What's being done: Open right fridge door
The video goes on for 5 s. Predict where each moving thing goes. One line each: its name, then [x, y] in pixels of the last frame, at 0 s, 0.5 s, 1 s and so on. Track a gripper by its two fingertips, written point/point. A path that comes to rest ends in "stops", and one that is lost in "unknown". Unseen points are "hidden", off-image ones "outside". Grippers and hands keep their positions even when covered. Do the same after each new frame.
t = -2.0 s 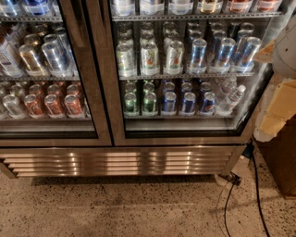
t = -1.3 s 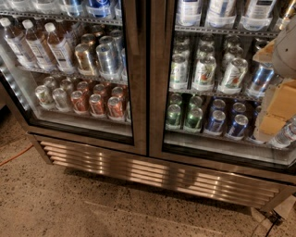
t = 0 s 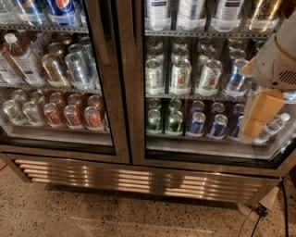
robot gripper: [240, 72]/[244, 140] [224, 90]/[237, 160] [208, 108]/[230, 181] [197, 123]/[225, 199] [196, 135]/[225, 213] [195, 147]/[224, 228] [193, 146]/[223, 234] [190, 139]/[223, 235] [188, 132]/[222, 235] [185, 131]/[223, 235] [182, 131]/[224, 235]

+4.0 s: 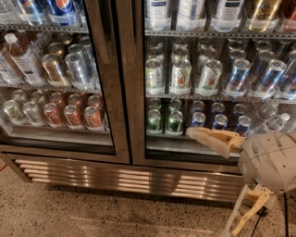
robot gripper: [188, 132]/[222, 235] [185, 131]/[223, 235] [182, 131]/[224, 235] [177, 122]/[227, 235] [170, 98]/[234, 235] [168, 101]/[227, 235] [169, 106]/[216, 235] [171, 109]/[214, 235] [168, 88]/[198, 199] [162, 70]/[183, 159] [154, 81]/[182, 156]

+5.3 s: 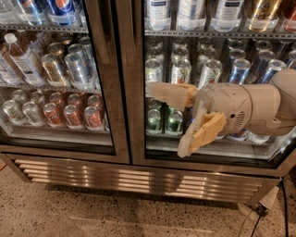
robot gripper: [148, 88]/[182, 154] [149, 86]/[176, 154] [154, 78]/[157, 156] [153, 71]/[154, 142] [152, 49]/[146, 103] [147, 53]/[149, 103] [142, 58]/[152, 103] [141, 58]/[151, 103] [141, 56]/[148, 104] [146, 51]/[136, 107] [145, 50]/[131, 108]

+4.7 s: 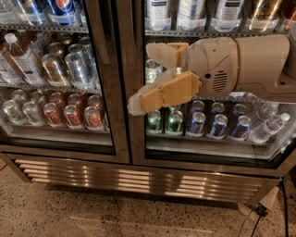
steel-framed glass fridge door: [212, 84] [212, 84] [212, 84] [205, 88] [209, 93] [219, 98] [223, 100] [225, 100] [225, 100] [215, 95] [191, 88]
robot gripper: [148, 50]/[131, 108] [144, 51]/[131, 108] [141, 51]/[136, 108] [140, 51]/[135, 108] [142, 47]/[134, 100] [144, 40]/[132, 88] [145, 39]/[131, 84] [146, 39]/[128, 80] [146, 39]/[119, 66] [127, 48]/[119, 58] [121, 51]/[119, 56]

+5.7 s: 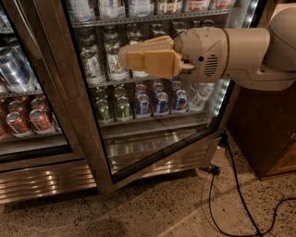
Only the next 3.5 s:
steel-framed glass fridge door: [150, 77] [149, 78] [148, 79] [148, 79] [151, 78] [155, 75] [203, 77] [250, 81]
robot gripper: [121, 52]/[120, 57] [120, 85]/[118, 90] [118, 118]/[117, 123] [118, 134]/[117, 139] [118, 164]/[117, 169] [118, 188]/[117, 194] stops

